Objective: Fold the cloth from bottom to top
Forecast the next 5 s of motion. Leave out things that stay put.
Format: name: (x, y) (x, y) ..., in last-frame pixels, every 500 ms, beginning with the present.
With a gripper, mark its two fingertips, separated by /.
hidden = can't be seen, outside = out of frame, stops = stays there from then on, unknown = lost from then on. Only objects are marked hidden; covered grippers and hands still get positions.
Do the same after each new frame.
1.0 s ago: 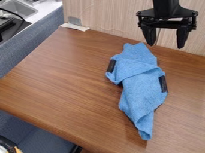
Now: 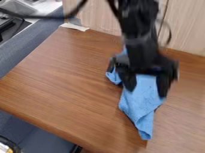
blue cloth: (139, 85) (139, 85) (138, 85) (137, 85) (136, 84) (137, 79) (140, 72) (141, 66) (141, 64) (140, 64) (138, 65)
black robot gripper: (131, 91)/(162, 97) (133, 127)/(164, 140) (129, 134)/(153, 146) (132, 136)/(141, 141) (133, 130)/(139, 132) (148, 109)/(154, 110) (159, 78)/(164, 78) (164, 54)/(169, 54) (159, 57)/(162, 57) (158, 60)/(167, 61) (156, 61)/(173, 62)

